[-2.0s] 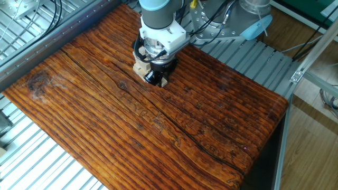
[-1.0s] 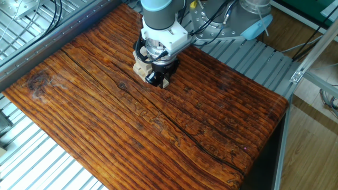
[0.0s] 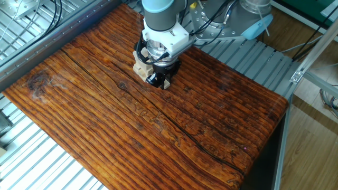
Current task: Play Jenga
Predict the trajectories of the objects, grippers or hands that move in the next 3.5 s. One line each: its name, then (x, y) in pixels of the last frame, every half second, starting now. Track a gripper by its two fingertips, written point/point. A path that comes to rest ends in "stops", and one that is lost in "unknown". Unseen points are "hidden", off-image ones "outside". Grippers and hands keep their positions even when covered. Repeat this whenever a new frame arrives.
wooden Jenga block: (161, 80) (161, 81) (162, 82) (163, 83) (164, 83) (165, 87) (164, 92) (163, 96)
gripper: (170, 82)/(163, 87) (170, 83)/(163, 88) (171, 84)/(164, 89) (171, 84)/(165, 89) (172, 86)/(165, 90) (174, 90)/(167, 95) (179, 96)/(160, 107) (166, 111)/(166, 111)

